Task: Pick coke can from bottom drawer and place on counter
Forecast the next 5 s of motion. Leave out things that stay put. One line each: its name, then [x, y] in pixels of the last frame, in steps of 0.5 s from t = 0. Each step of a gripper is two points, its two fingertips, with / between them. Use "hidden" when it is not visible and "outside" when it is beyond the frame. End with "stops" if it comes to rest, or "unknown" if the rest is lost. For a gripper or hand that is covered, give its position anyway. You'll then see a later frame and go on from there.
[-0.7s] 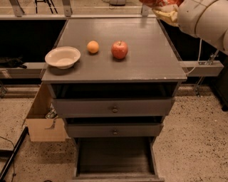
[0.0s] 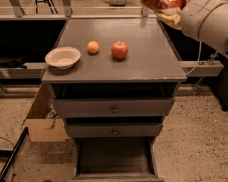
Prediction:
red coke can: [165, 3] [159, 8] [158, 15] [155, 21] [147, 22] [147, 25] [146, 31] [147, 42] [149, 54] stops
robot gripper: [155, 12]/[173, 0] [151, 18]/[169, 0] [150, 25]/[169, 7] [148, 31]/[167, 16] [140, 31]/[159, 18] [140, 33]/[158, 21] [140, 39]/[157, 26] [142, 49]/[158, 38] [143, 60]/[159, 49] stops

